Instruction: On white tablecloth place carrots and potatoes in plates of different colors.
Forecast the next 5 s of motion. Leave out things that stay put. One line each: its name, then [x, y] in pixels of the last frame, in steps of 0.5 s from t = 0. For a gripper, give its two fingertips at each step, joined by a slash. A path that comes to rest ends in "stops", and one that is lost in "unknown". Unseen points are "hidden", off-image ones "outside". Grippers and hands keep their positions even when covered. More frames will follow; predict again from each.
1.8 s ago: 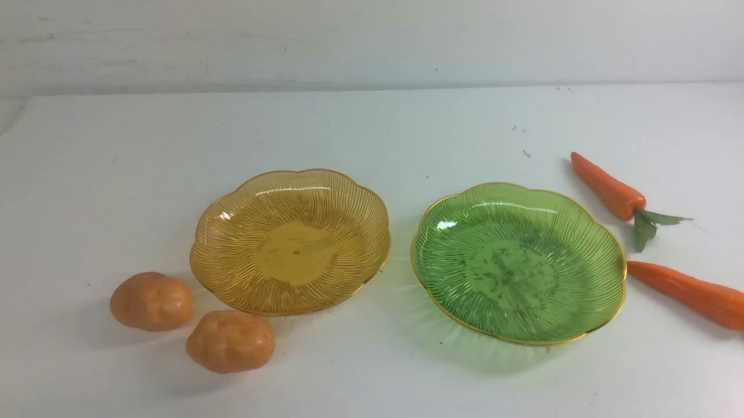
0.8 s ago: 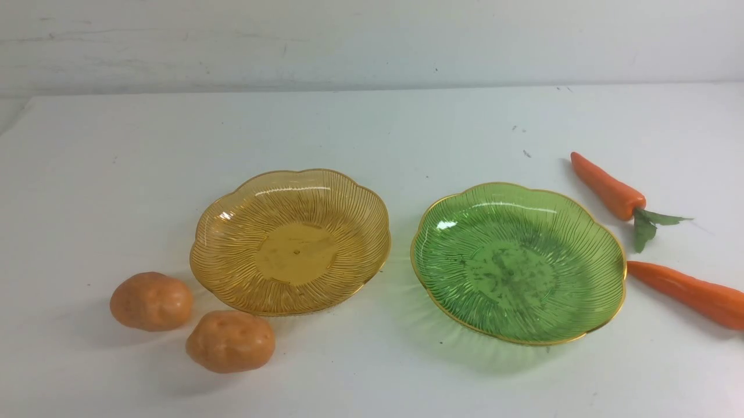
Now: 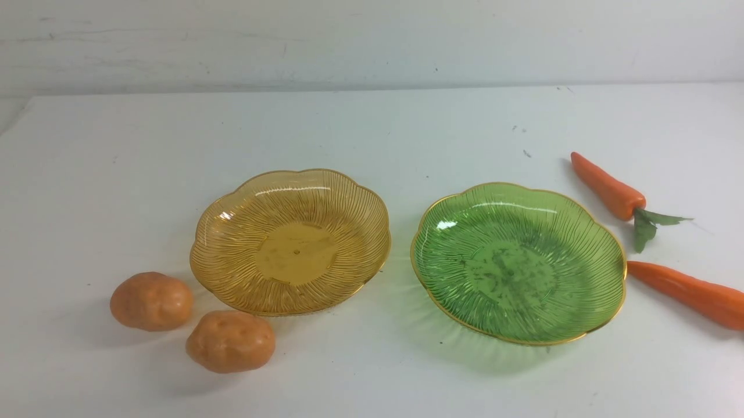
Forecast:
thick toy carrot with leaves: [702, 297] [702, 297] [702, 297] [702, 297] [702, 297] [690, 295] [629, 281] [568, 267] [517, 261] [509, 275] [509, 275]
robot's left gripper: outside outside outside outside outside outside outside outside outside outside [32, 385]/[32, 385]
robot's right gripper: outside outside outside [705, 298]/[713, 298] [707, 305]/[732, 302] [691, 314]/[733, 285] [736, 308]/outside [563, 237]/[590, 229] [510, 286]/[533, 273] [517, 221]/[564, 197] [629, 162]/[634, 161]

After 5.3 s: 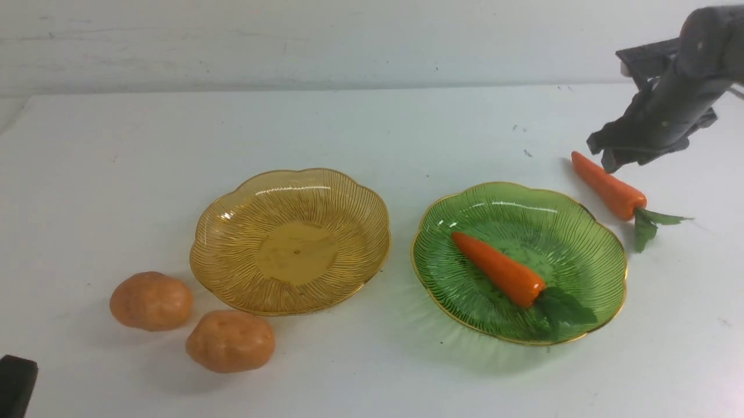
slim toy carrot with leaves: [616, 193] [616, 193] [587, 215] [558, 238] [535, 255] stops
brown toy potato: [151, 302] [151, 302] [151, 302] [151, 302] [151, 302] [151, 302] [151, 302] [151, 302] [117, 294] [138, 183] [254, 207]
robot's left gripper: outside [138, 344]/[138, 344] [61, 321]/[75, 319] [38, 320]/[99, 313] [33, 303]/[99, 296] [97, 347]/[160, 314] [122, 313]/[161, 266] [124, 328]/[154, 299] [71, 219]/[115, 207] [237, 194]/[274, 194] [233, 179]/[291, 179]
robot's right gripper: [596, 172]/[633, 162] [592, 205]/[618, 198] [555, 144]/[579, 145] [507, 250]/[538, 238] [545, 168]/[583, 157] [559, 165]/[598, 154] [552, 166]/[592, 156] stops

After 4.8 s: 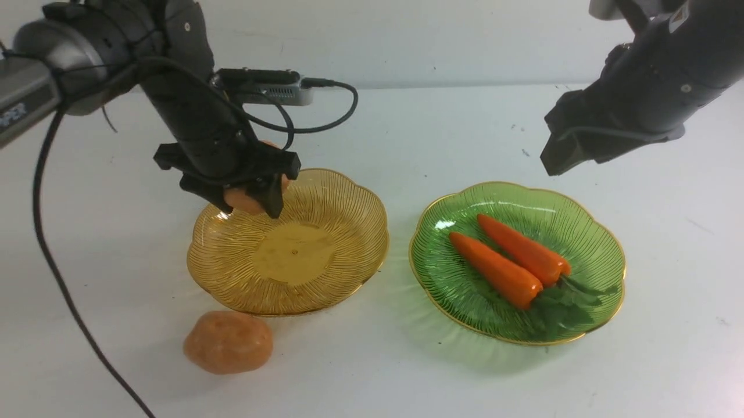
brown toy potato: [256, 180] [252, 247] [262, 275] [271, 276] stops
brown toy potato: [230, 341] [230, 341] [230, 341] [229, 340] [219, 338] [200, 339] [237, 284] [274, 229] [279, 199] [234, 243] [253, 229]
robot's left gripper: [234, 198]/[288, 197] [212, 203]/[220, 205] [211, 307]/[232, 324] [228, 313]/[248, 352] [225, 347]/[250, 379] [192, 227]/[222, 251] [243, 164]/[277, 175] [263, 183]/[303, 195] [257, 113]/[283, 120] [255, 64]/[255, 64] [254, 63]/[254, 63]
robot's right gripper: [551, 166]/[591, 156] [552, 166]/[592, 156] [551, 166]/[590, 156] [550, 166]/[590, 156] [544, 167]/[583, 157] [540, 167]/[578, 157] [540, 167]/[578, 157] [542, 167]/[581, 157] [650, 91]/[661, 88] outside outside

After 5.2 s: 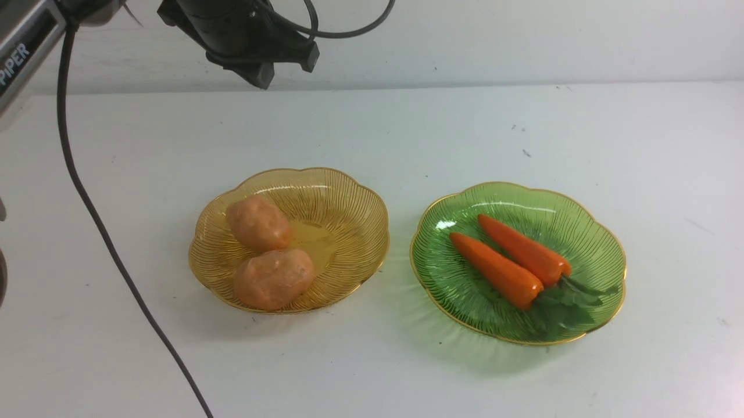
robot's left gripper: [254, 63]/[254, 63] [253, 59]/[253, 59] [77, 65]/[77, 65] outside outside [22, 406]/[22, 406] outside stops

